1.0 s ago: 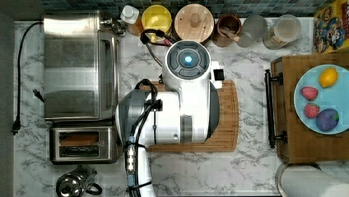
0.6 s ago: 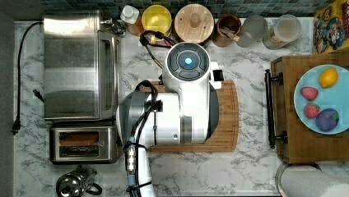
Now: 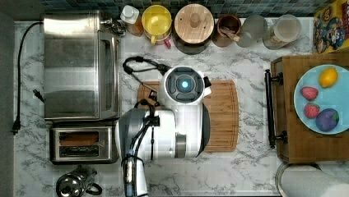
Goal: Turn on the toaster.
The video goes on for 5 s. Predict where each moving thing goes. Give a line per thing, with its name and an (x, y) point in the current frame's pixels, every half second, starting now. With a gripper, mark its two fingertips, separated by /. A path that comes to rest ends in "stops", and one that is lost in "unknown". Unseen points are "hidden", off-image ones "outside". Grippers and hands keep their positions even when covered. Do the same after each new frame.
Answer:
gripper: (169, 110)/(164, 108) (156, 121)/(152, 120) (143, 130)/(138, 130) (138, 146)/(134, 146) (127, 149)/(122, 149) (120, 149)/(115, 150) (125, 149)/(121, 150) (125, 149)/(120, 149) (126, 148)/(122, 147) stops

